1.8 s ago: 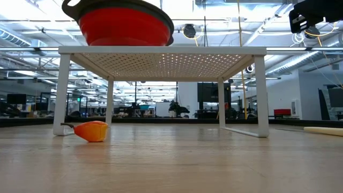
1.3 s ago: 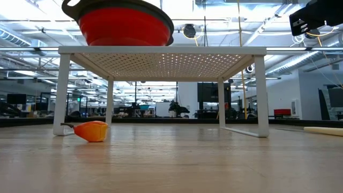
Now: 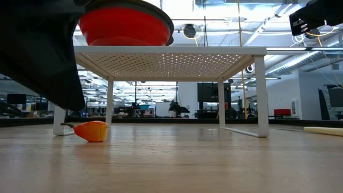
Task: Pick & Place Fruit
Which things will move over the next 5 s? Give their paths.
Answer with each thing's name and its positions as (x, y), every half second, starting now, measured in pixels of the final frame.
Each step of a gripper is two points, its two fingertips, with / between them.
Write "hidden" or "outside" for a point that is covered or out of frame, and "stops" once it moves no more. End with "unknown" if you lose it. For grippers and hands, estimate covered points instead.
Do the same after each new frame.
left gripper: (80, 109)/(76, 108) (97, 114)/(92, 112) (114, 119)/(109, 117) (116, 125)/(112, 123) (124, 129)/(120, 127) (157, 127)/(154, 125) (170, 128)/(166, 126) (154, 136)/(151, 133) (127, 145)/(123, 140) (145, 141)/(133, 133) (152, 133)/(138, 125)

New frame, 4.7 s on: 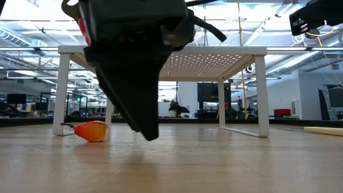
orange toy pear: (91, 131) (91, 131) (91, 131) (91, 131) (91, 131) (91, 131) (91, 131) (91, 131) (91, 132) (102, 122) (130, 92)
white metal shelf: (161, 91) (162, 87) (162, 83) (161, 79) (159, 79) (157, 83) (157, 87) (156, 89) stops
red bowl with gray rim: (123, 23) (125, 20) (126, 17) (126, 13) (122, 12) (118, 14) (117, 17) stops
left gripper: (152, 139)/(137, 131) (152, 129)/(138, 121) (152, 118)/(140, 112) (140, 113)/(132, 107) (121, 119)/(117, 113) (112, 129)/(108, 121) (108, 139)/(105, 129) (105, 144)/(103, 134) (105, 145)/(103, 137) (119, 132)/(114, 128) (155, 99)/(142, 98)

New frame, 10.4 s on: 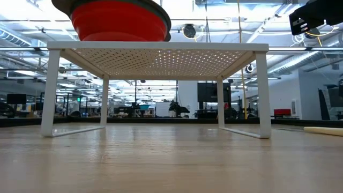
left gripper: outside outside outside outside outside outside outside outside (81, 4)/(84, 8) (78, 8)/(80, 11) (75, 13)/(77, 16)

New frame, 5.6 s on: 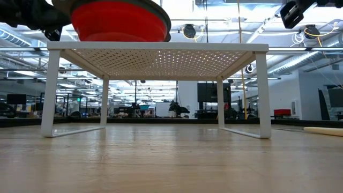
left gripper: (72, 19)/(73, 21) (69, 18)/(69, 20) (72, 36)/(72, 38) (71, 46)/(70, 47) stops
right gripper: (295, 1)/(296, 3) outside outside (278, 18)/(280, 18) (300, 53)/(303, 53) (305, 70)/(309, 70) (313, 92)/(321, 91) (320, 114)/(333, 113) (318, 128)/(340, 127) (323, 132)/(339, 130) (327, 133)/(333, 132)

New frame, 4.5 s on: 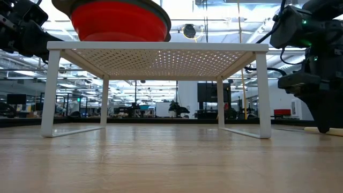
knife with cream handle: (317, 130) (320, 130) (300, 105) (280, 80) (260, 35) (248, 1) hidden hidden (204, 2) (199, 2) (205, 16)
right gripper: (323, 132)/(339, 130) (327, 133)/(333, 132) (302, 104)/(311, 104) (277, 75)/(289, 76) (259, 32)/(268, 34) (251, 0)/(256, 4) outside outside (211, 0)/(214, 2) (208, 0)/(213, 0) (201, 9)/(210, 14)

